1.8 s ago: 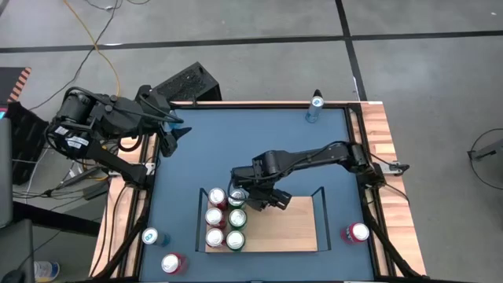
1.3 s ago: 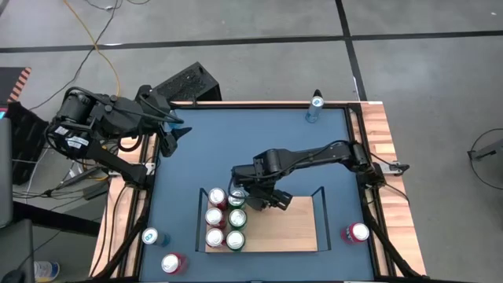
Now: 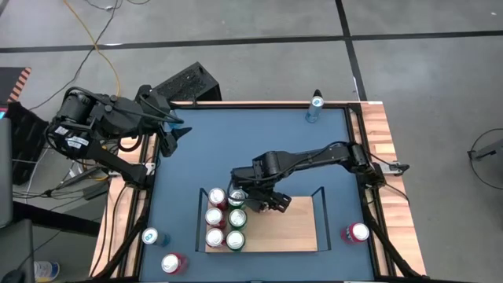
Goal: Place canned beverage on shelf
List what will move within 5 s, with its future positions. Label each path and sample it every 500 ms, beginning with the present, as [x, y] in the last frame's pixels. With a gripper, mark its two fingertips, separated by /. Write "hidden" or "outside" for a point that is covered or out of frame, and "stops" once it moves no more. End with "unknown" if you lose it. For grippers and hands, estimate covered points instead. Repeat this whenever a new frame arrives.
robot's left gripper: [182, 106]/[192, 127] [182, 106]/[192, 127] [182, 106]/[192, 127] [182, 106]/[192, 127] [182, 106]/[192, 127] [184, 105]/[196, 125] [209, 98]/[221, 116] [231, 107]/[241, 122] [210, 124]/[216, 139] [201, 133]/[207, 152] [200, 131]/[206, 150]
robot's right gripper: [268, 209]/[252, 198] [268, 208]/[250, 197] [267, 206]/[250, 195] [271, 204]/[254, 191] [280, 203]/[271, 186] [307, 199]/[302, 182] [340, 204]/[339, 187] [352, 176]/[355, 162] [355, 182]/[367, 177] [358, 200]/[374, 194] [358, 220]/[375, 215]

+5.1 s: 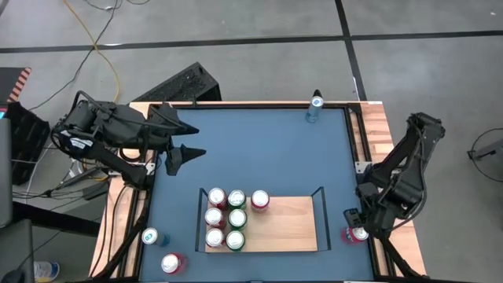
red soda can: [354, 233] hidden hidden hidden [351, 238] [344, 219] [337, 198] [332, 176] [323, 161] [303, 157] hidden
robot's right gripper: [356, 223]/[373, 218] [352, 232]/[369, 227] [350, 231]/[367, 226] [347, 235]/[364, 231] [347, 240]/[360, 235] [354, 218]/[367, 211] [333, 196]/[345, 189] [332, 186]/[344, 178] [329, 163]/[337, 153] [304, 167]/[302, 152] [298, 200]/[288, 187]

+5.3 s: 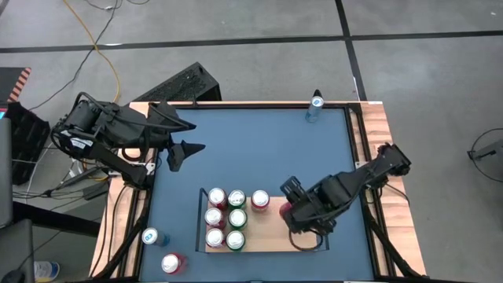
red soda can: [291, 211] hidden [266, 222] [260, 222] stops
robot's right gripper: [304, 213]/[293, 200] [301, 227]/[287, 218] [282, 230]/[268, 223] [276, 227]/[261, 222] [271, 226]/[256, 222] [275, 228]/[257, 221] [269, 222]/[252, 214] [271, 226]/[255, 215] [273, 212]/[269, 192] [281, 206]/[281, 189] [271, 205]/[273, 189]

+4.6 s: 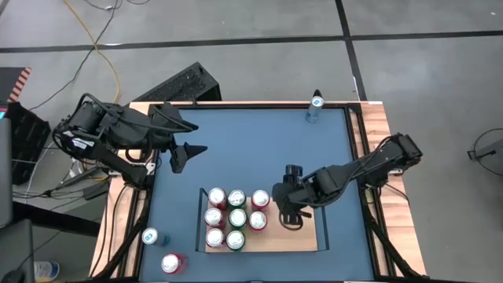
robot's left gripper: [200, 128]/[208, 147] [199, 128]/[207, 147] [199, 127]/[207, 146] [194, 151]/[197, 172] [182, 217]/[182, 243] [162, 261]/outside [172, 260]/[158, 281] [176, 261]/[159, 278] [178, 259]/[161, 275] [181, 260]/[164, 276] [180, 262]/[166, 276]
robot's right gripper: [279, 205]/[281, 188] [271, 205]/[272, 189] [266, 206]/[267, 190] [273, 205]/[272, 188] [296, 202]/[295, 184] [292, 213]/[293, 195] stops

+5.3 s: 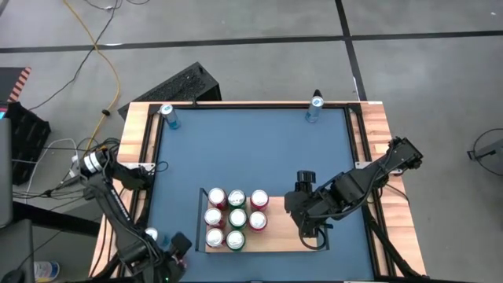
red soda can: [174, 263] hidden [176, 247] [175, 229] [190, 203] [218, 175] [239, 166] [242, 162] [245, 158] [248, 151] [248, 149]
robot's left gripper: [180, 260]/[168, 276] [181, 250]/[177, 269] [174, 239]/[176, 256] [170, 217]/[175, 231] [176, 192]/[180, 207] [213, 158]/[217, 177] [237, 150]/[241, 169] [237, 147]/[242, 165] [242, 146]/[246, 164] [245, 136]/[253, 152] [242, 134]/[253, 148]
robot's right gripper: [291, 215]/[291, 197] [291, 216]/[291, 197] [291, 216]/[291, 197] [289, 204]/[289, 185] [289, 198]/[288, 178] [277, 184]/[278, 163] [262, 178]/[261, 159] [249, 177]/[249, 154] [248, 170]/[248, 146] [242, 165]/[244, 142] [244, 163]/[246, 143]

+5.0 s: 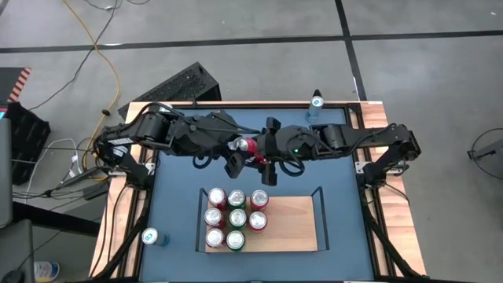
red soda can: [248, 149] [267, 160] [286, 171] [286, 214] [276, 233] [278, 250] [302, 261] [322, 231] [326, 203] [311, 186] [299, 172]
robot's left gripper: [242, 134]/[253, 148] [246, 140]/[251, 159] [243, 149]/[242, 176] [239, 171]/[235, 202] [232, 179]/[229, 211] [230, 170]/[232, 201] [235, 176]/[241, 203] [231, 177]/[238, 203] [229, 183]/[236, 210] [236, 186]/[240, 214] [242, 178]/[243, 205]
robot's right gripper: [244, 163]/[246, 143] [254, 168]/[255, 148] [282, 190]/[277, 167] [278, 235]/[274, 212] [271, 245]/[271, 226] [267, 267]/[264, 247] [292, 272]/[290, 251] [311, 240]/[314, 218] [317, 213]/[319, 191] [303, 199]/[302, 177] [290, 184]/[289, 163]

